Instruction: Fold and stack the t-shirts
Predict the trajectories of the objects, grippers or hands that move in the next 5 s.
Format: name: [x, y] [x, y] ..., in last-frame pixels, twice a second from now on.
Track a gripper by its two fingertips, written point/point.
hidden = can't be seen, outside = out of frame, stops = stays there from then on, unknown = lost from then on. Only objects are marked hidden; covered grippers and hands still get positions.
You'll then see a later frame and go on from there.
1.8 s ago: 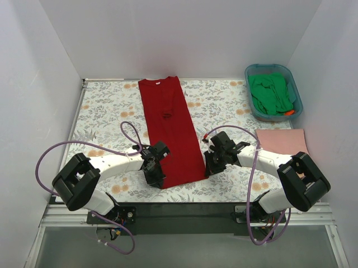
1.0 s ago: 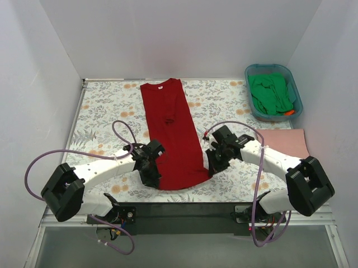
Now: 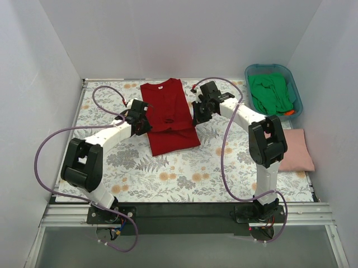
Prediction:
red t-shirt: [169, 117] [169, 116] [169, 116] [169, 116] [169, 116] [169, 116] [169, 116] [169, 116] [171, 117] [175, 121] [177, 123]
robot's left gripper: [146, 130]/[147, 130] [145, 126]/[146, 126] [146, 128]/[147, 127] [141, 125]/[150, 120] [161, 141]/[165, 140] [163, 147]/[166, 146] [162, 150]/[165, 149] [158, 146]/[164, 143] [155, 150]/[158, 147] [150, 155]/[154, 151] [157, 133]/[160, 130]
robot's right gripper: [193, 124]/[193, 124] [193, 121]/[193, 121] [192, 121]/[192, 121] [192, 120]/[194, 119] [172, 125]/[172, 125] [171, 132]/[171, 132] [174, 105]/[174, 105] [182, 125]/[183, 125] [194, 141]/[195, 141] [197, 142]/[198, 142] [189, 118]/[190, 119]

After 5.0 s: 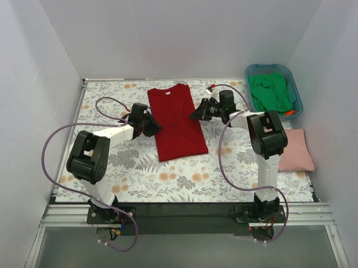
robot's left gripper: [158, 131]/[162, 128] [156, 129]/[159, 126] [149, 124]/[158, 117] [161, 154]/[168, 150] [158, 159]/[163, 156] [156, 161]/[162, 158] [155, 167]/[162, 162] [144, 161]/[160, 152] [146, 165]/[159, 160] [150, 164]/[160, 161] [156, 162]/[157, 162]
robot's right gripper: [189, 117]/[190, 117] [196, 114]/[197, 114] [199, 114]/[200, 114] [197, 153]/[198, 154] [202, 149]/[203, 149] [191, 126]/[192, 126] [196, 128]/[197, 128] [200, 139]/[208, 139] [203, 156]/[212, 154] [202, 158]/[210, 157] [199, 159]/[208, 157]

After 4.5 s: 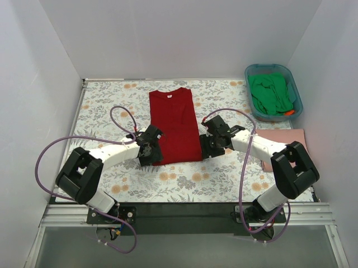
red t-shirt: [176, 127] [176, 127] [176, 127] [176, 127] [177, 140] [179, 153] [179, 157] [177, 151] [176, 146] [176, 144] [176, 143]
robot's left gripper: [150, 164]/[160, 161] [155, 163]/[158, 162] [156, 163]/[158, 162] [157, 163]/[158, 163] [157, 166]/[158, 165] [160, 189]/[161, 189] [164, 186]/[165, 186] [160, 162]/[161, 161] [152, 148]/[154, 147] [152, 138]/[153, 137] [151, 138]/[153, 137]
robot's right gripper: [202, 158]/[211, 156] [200, 160]/[208, 158] [197, 156]/[204, 155] [198, 159]/[204, 158] [200, 160]/[200, 160] [211, 186]/[211, 186] [212, 171]/[212, 171] [202, 153]/[202, 153] [199, 139]/[199, 139] [198, 129]/[198, 129] [195, 127]/[195, 127]

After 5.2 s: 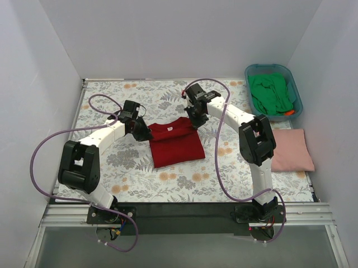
red t-shirt: [176, 143] [176, 142] [175, 141] [175, 140] [175, 139] [175, 138] [174, 134] [174, 132] [173, 131] stops
robot's left gripper: [151, 138]/[153, 138] [152, 139]/[153, 138] [151, 139]/[152, 138] [149, 136]/[150, 136] [139, 133]/[150, 125] [156, 139]/[158, 138] [153, 127]/[154, 126] [152, 120]/[155, 117] [154, 120]/[155, 119] [151, 115]/[154, 111] [162, 139]/[164, 138]
robot's right gripper: [195, 128]/[195, 128] [195, 131]/[195, 131] [194, 128]/[194, 128] [193, 126]/[193, 126] [194, 120]/[199, 119] [187, 130]/[190, 129] [187, 118]/[189, 117] [186, 112]/[187, 112] [182, 112]/[183, 113] [188, 109]/[189, 110] [167, 134]/[168, 134]

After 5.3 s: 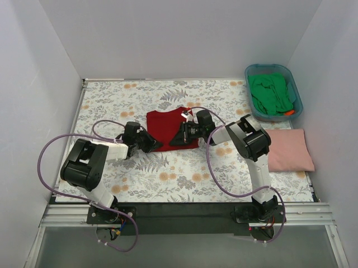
robot's left gripper: [161, 145]/[162, 144] [156, 144]/[156, 144] [153, 148]/[154, 147] [148, 131]/[149, 129] [148, 119]/[149, 118] [140, 117]/[145, 112] [175, 123]/[192, 128] [191, 140]/[199, 149] [193, 140]/[196, 143] [194, 143]/[194, 144] [196, 144]/[197, 144]
robot's right gripper: [170, 144]/[170, 144] [177, 139]/[178, 139] [189, 141]/[190, 141] [188, 125]/[188, 125] [184, 112]/[185, 112] [194, 111]/[196, 112] [213, 122]/[225, 123] [225, 140]/[240, 141] [223, 145]/[239, 147] [220, 139]/[234, 143] [202, 133]/[212, 140]

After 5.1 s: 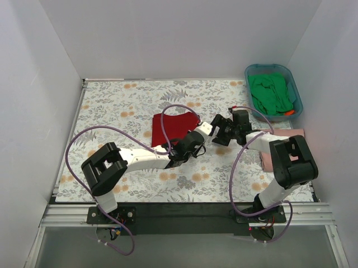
red t-shirt: [176, 132] [177, 133] [184, 137] [208, 148] [233, 151] [251, 151] [263, 149] [271, 147] [276, 146] [279, 148] [280, 149]
robot's left gripper: [196, 144]/[197, 144] [197, 146]/[198, 147] [197, 149]/[202, 152] [163, 118]/[181, 119] [132, 119]/[149, 116] [125, 119]/[142, 114] [122, 119]/[139, 113] [121, 119]/[138, 113] [122, 120]/[139, 114] stops
robot's right gripper: [202, 133]/[212, 140] [191, 137]/[198, 141] [195, 143]/[195, 143] [225, 151]/[225, 151] [253, 148]/[253, 148] [272, 144]/[272, 144] [283, 140]/[283, 140] [291, 137]/[291, 137] [301, 138]/[301, 138] [300, 150]/[300, 150] [302, 151]/[302, 151]

